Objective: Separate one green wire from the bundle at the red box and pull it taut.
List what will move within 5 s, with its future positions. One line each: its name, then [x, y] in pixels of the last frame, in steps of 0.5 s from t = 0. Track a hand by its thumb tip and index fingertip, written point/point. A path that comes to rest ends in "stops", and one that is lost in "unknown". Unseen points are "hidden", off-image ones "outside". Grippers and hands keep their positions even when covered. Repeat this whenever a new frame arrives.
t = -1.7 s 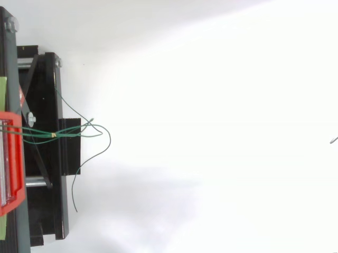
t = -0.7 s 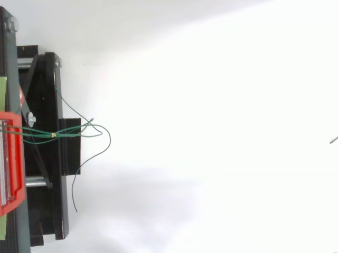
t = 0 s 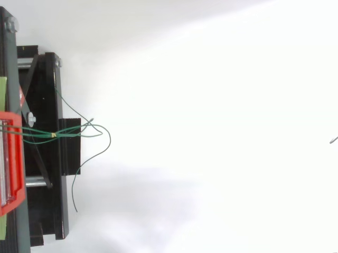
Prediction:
green wire: [77, 135] [77, 135] [77, 135] [77, 135] [77, 135] [77, 135] [77, 135] [77, 135] [76, 136] [69, 141] [67, 145]
green wire bundle with yellow tie: [55, 134] [55, 134] [55, 134] [55, 134] [55, 134] [55, 134] [55, 134] [55, 134] [55, 135] [53, 138] [52, 142]
robot hand: outside outside outside outside outside [330, 228]/[259, 160] [292, 207]/[189, 154] [225, 181]/[148, 133] [146, 175]/[91, 139] [107, 165]/[61, 135] [95, 185]/[50, 155]

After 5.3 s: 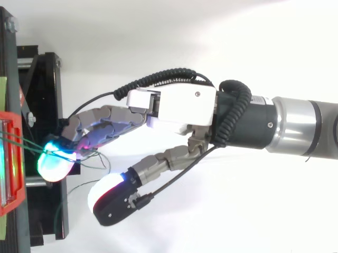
green wire: [69, 158] [68, 156] [61, 152] [63, 148] [64, 148] [67, 147] [70, 147] [71, 150] [70, 157] [64, 164] [72, 165]
green wire bundle with yellow tie: [50, 152] [50, 151] [49, 148] [50, 145] [51, 145] [51, 144] [52, 144] [51, 147] [49, 152] [44, 157] [44, 155]
robot hand: [92, 210]/[48, 179] [83, 214]/[43, 185] [74, 209]/[38, 184] [67, 205]/[36, 182] [64, 195]/[40, 175] [71, 176]/[54, 159] [79, 162]/[67, 147] [75, 171]/[65, 155] [71, 182]/[63, 165] [63, 189]/[52, 174] [59, 184]/[55, 176]

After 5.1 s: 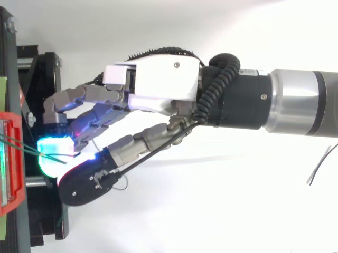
green wire: [74, 164] [87, 161] [92, 143] [92, 134] [90, 139] [88, 144] [90, 138] [92, 132] [95, 125] [97, 124] [95, 126]
green wire bundle with yellow tie: [45, 155] [50, 152] [58, 139] [60, 135] [55, 139] [49, 143] [54, 143] [58, 143] [63, 145] [67, 146] [57, 154]
robot hand: [59, 183]/[56, 176] [58, 172]/[63, 171] [69, 151]/[79, 150] [72, 143]/[83, 142] [62, 152]/[74, 151] [53, 160]/[64, 159] [59, 161]/[70, 155] [65, 162]/[75, 152] [78, 166]/[81, 151] [89, 162]/[86, 147] [83, 163]/[85, 147]

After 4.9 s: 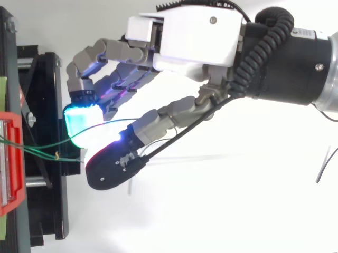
green wire: [95, 126] [93, 126] [92, 127] [94, 126] [95, 126] [94, 126] [93, 124] [93, 125] [96, 131] [102, 137] [108, 146]
green wire bundle with yellow tie: [57, 155] [59, 150] stops
robot hand: [86, 166]/[86, 148] [71, 155]/[83, 147] [67, 151]/[82, 145] [72, 152]/[87, 145] [71, 142]/[90, 141] [74, 142]/[92, 139] [72, 136]/[93, 135] [72, 133]/[95, 134] [84, 137]/[105, 138] [104, 136]/[122, 137] [119, 141]/[136, 142]

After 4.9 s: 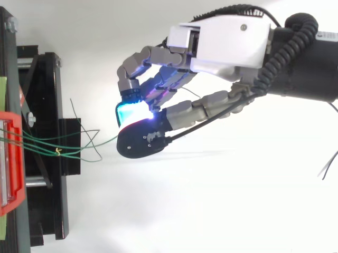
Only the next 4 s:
green wire: [107, 141] [112, 166] [119, 155] [114, 153] [111, 151] stops
robot hand: [118, 135]/[135, 138] [126, 161]/[140, 161] [152, 147]/[155, 147] [151, 141]/[151, 142] [150, 138]/[147, 139] [150, 143]/[146, 143] stops

